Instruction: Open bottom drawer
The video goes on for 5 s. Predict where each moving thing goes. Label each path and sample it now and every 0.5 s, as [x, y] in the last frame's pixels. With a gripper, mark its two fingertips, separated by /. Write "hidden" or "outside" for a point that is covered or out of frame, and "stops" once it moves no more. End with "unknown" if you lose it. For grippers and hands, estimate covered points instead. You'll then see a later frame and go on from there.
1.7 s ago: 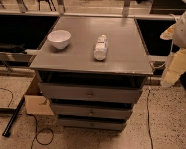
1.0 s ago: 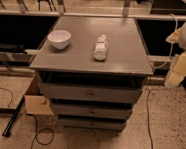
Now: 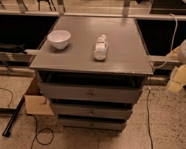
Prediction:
robot gripper: [167, 57]/[168, 93] [175, 71]/[178, 106] [180, 80]/[185, 114] [179, 83]/[185, 117] [176, 92]/[184, 125] [171, 103]/[179, 135] [163, 114]/[173, 146] [157, 118]/[169, 148] [155, 119]/[170, 148] [152, 120]/[164, 148] [148, 122]/[157, 146]

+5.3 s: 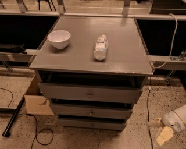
robot gripper: [147, 124]/[155, 145] [146, 126]/[154, 146] [143, 130]/[151, 148] [137, 135]/[145, 148] [137, 135]/[145, 148] [137, 135]/[145, 148] [138, 134]/[146, 148] [136, 135]/[144, 148] [131, 138]/[138, 148] [129, 137]/[135, 148] [126, 136]/[133, 148]

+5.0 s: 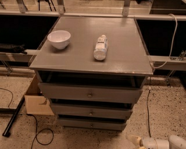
robot gripper: [126, 136]/[133, 148] [126, 133]/[131, 148] [125, 133]/[131, 148] [122, 133]/[126, 148] [119, 133]/[121, 148] [120, 131]/[120, 148] [121, 128]/[119, 148] [122, 127]/[119, 148] [121, 126]/[118, 148] [120, 124]/[117, 148] [119, 123]/[116, 148]

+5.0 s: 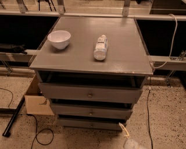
robot gripper: [119, 123]/[116, 148] [121, 123]/[117, 148] [119, 125]/[117, 148] [119, 125]/[113, 148] [119, 126]/[110, 148] [118, 126]/[107, 148] [115, 125]/[104, 148] [112, 124]/[100, 148] [111, 123]/[99, 148] stops

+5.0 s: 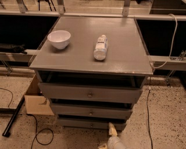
robot gripper: [110, 123]/[98, 148] [107, 122]/[97, 146] [105, 122]/[96, 145] [104, 121]/[96, 144] [104, 120]/[96, 143] [104, 120]/[97, 142] [103, 119]/[97, 141] [105, 117]/[99, 137] [105, 117]/[100, 136] [105, 117]/[100, 133] [105, 117]/[100, 133]

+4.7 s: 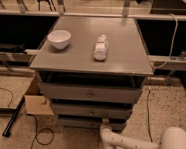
robot gripper: [105, 117]/[100, 133] [104, 117]/[99, 132] [104, 117]/[99, 131] [103, 117]/[99, 130] [103, 119]/[101, 125] [103, 120]/[101, 124] [105, 121]/[104, 124] [107, 123]/[106, 125] [107, 123]/[106, 125] [107, 122]/[105, 127] [107, 118]/[103, 131]

